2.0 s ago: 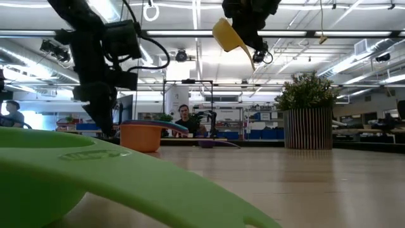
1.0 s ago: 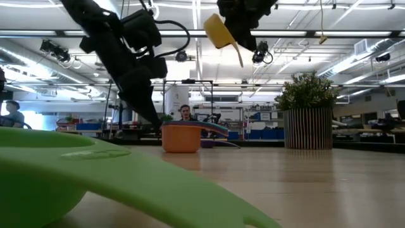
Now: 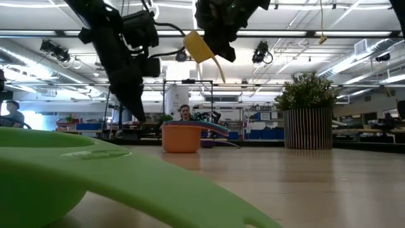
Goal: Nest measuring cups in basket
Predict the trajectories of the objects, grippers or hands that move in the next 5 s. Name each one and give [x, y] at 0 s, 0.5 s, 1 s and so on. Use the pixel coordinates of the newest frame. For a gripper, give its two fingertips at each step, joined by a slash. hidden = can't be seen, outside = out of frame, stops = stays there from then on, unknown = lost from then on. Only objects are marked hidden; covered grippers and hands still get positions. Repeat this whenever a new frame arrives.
orange measuring cup: [184, 137] [184, 137] [185, 137] [190, 137] [195, 137] [195, 137] [195, 137] [195, 137] [196, 138] stops
blue measuring cup: [189, 129] [189, 129] [190, 129] [195, 129] [200, 128] stops
yellow measuring cup: [200, 49] [204, 49] [206, 49] [212, 51] [219, 55] [220, 69] [212, 91] [202, 97] [197, 101] [199, 103] [201, 104]
robot's left gripper: [144, 123]/[145, 122] [174, 115]/[175, 114] [186, 127]/[187, 127] [184, 134]/[183, 133] [167, 113]/[167, 112] [155, 84]/[155, 81] [155, 81]/[155, 78] [147, 83]/[147, 80] [142, 57]/[142, 53] [139, 48]/[140, 44] [137, 49]/[138, 45]
robot's right gripper: [196, 57]/[197, 57] [200, 57]/[200, 58] [203, 58]/[203, 58] [204, 59]/[204, 59] [218, 65]/[218, 65] [207, 76]/[207, 76] [201, 99]/[201, 99] [199, 108]/[199, 108] [191, 115]/[191, 115] [193, 118]/[192, 119] [199, 107]/[197, 109]

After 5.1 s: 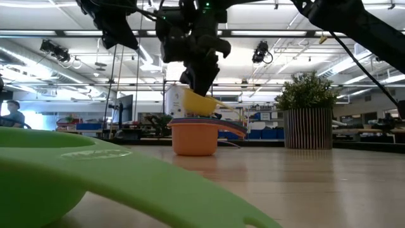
yellow measuring cup: [202, 104] [201, 111] [201, 118] [201, 124] stops
robot's left gripper: [137, 49]/[137, 45] [137, 49]/[137, 45] [137, 49]/[137, 46] [135, 51]/[136, 47] [144, 58]/[146, 56] [163, 68]/[165, 64] [152, 48]/[152, 41] [129, 45]/[128, 37] [124, 31]/[122, 20] [57, 40]/[49, 24] [62, 62]/[54, 48]
robot's right gripper: [197, 102]/[195, 104] [194, 102]/[192, 104] [192, 101]/[190, 103] [194, 100]/[190, 104] [210, 80]/[208, 82] [223, 71]/[223, 74] [218, 51]/[216, 58] [222, 17]/[220, 29] outside/[229, 13] outside outside

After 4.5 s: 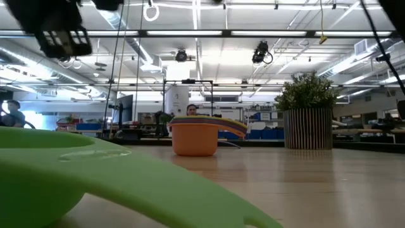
robot's left gripper: [57, 40]/[49, 24] [62, 62]/[54, 48] [56, 87]/[45, 75] [57, 88]/[46, 77] [23, 116]/[11, 105] [35, 77]/[25, 54] [38, 104]/[30, 83] outside outside [7, 130]/outside [12, 133]/outside

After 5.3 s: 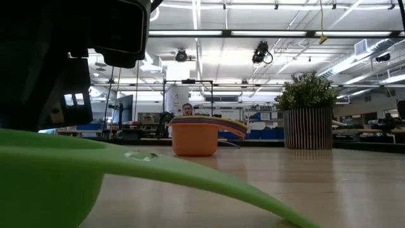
green measuring cup: [86, 176] [87, 177] [116, 180] [121, 181] stops
robot's left gripper: [13, 134]/outside [19, 149]/[4, 124] [31, 151]/[15, 119] outside outside [118, 74]/[118, 74] [145, 4]/outside [129, 17]/outside [101, 52]/outside [106, 101]/[89, 52] [122, 116]/[101, 64]

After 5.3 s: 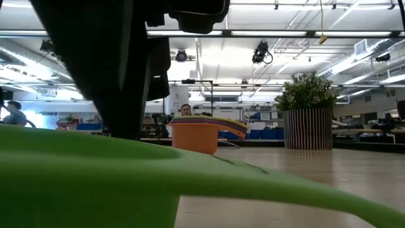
green measuring cup: [121, 181] [110, 176] [94, 142] [122, 73] [169, 57] [180, 73] [192, 90] [199, 101] [199, 105] [199, 109] [199, 111]
robot's left gripper: [120, 136]/[97, 95] [95, 199]/[57, 178] [78, 201]/[75, 200] [131, 81]/[131, 80] [165, 78]/[165, 78] [185, 97]/[185, 97] [192, 110]/[192, 110] [193, 113]/[193, 113] [197, 123]/[198, 122] stops
robot's right gripper: outside outside outside outside outside [243, 6]/[240, 11] [243, 19]/[241, 23] stops

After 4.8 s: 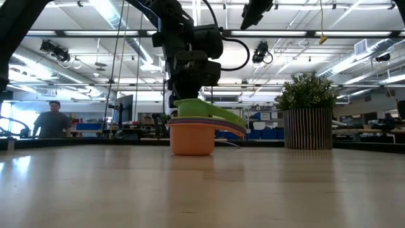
green measuring cup: [199, 111] [198, 112] [196, 113] [196, 112] [196, 112] [195, 117] stops
robot's left gripper: [193, 124]/[195, 121] [194, 122]/[195, 120] [191, 119]/[192, 117] [192, 118]/[193, 118] [191, 121]/[193, 116] [187, 117]/[188, 111] [182, 114]/[183, 110] [183, 91]/[185, 87] [172, 69]/[174, 65] [155, 47]/[157, 46] [152, 48]/[152, 48]
robot's right gripper: [245, 22]/[243, 26] [245, 22]/[243, 26] [245, 22]/[243, 26] [245, 22]/[243, 26] [245, 22]/[243, 26] [245, 22]/[243, 26] [242, 21]/[240, 25] [241, 15]/[239, 20] [248, 52]/[248, 53] [239, 80]/[239, 81] [236, 98]/[235, 98]

